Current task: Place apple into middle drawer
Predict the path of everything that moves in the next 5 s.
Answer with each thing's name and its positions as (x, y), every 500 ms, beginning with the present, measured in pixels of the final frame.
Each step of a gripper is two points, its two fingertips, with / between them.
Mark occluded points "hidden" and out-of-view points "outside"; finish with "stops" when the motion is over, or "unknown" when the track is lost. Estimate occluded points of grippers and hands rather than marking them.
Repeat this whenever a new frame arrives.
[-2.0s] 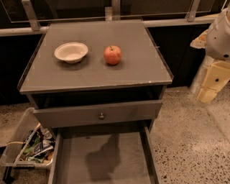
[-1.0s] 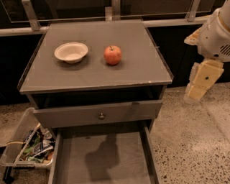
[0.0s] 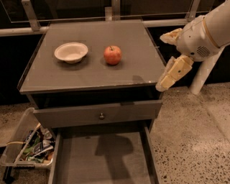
white gripper with yellow fingers: (161, 38)/(158, 89) (158, 38)/(156, 89) (157, 37)/(153, 88) (144, 33)/(139, 81) (135, 29)/(127, 74) (130, 31)/(121, 71) (126, 32)/(116, 69) (125, 31)/(114, 67) (122, 35)/(112, 68) (118, 39)/(109, 70) (115, 43)/(107, 68)

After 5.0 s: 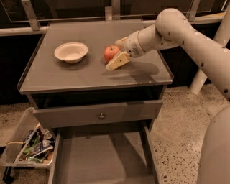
red apple: (113, 55) (110, 58) (110, 57) (111, 57) (118, 56) (130, 57) (146, 62) (144, 66) (139, 79) (134, 96) (131, 110)
white gripper with yellow fingers: (115, 43)/(107, 68) (109, 49)/(107, 64) (109, 49)/(107, 64) (111, 48)/(108, 63) (116, 46)/(114, 62) (130, 46)/(127, 64) (146, 50)/(142, 70) (144, 55)/(141, 74) (139, 68)/(135, 87) (134, 86)/(130, 105) (132, 100)/(126, 118)

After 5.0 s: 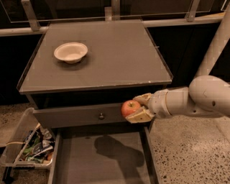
red apple: (131, 110) (129, 114) (127, 118) (123, 123) (118, 130) (115, 136) (115, 139) (115, 141) (116, 144) (116, 146) (116, 148)
white gripper with yellow fingers: (132, 100)/(126, 118) (130, 104)/(124, 123) (128, 107)/(122, 127) (125, 113)/(118, 131) (121, 120)/(113, 138) (118, 126)/(110, 144) (117, 130)/(109, 147) (117, 132)/(109, 148) (118, 135)/(111, 151) (118, 138)/(112, 153) (118, 140)/(111, 155)

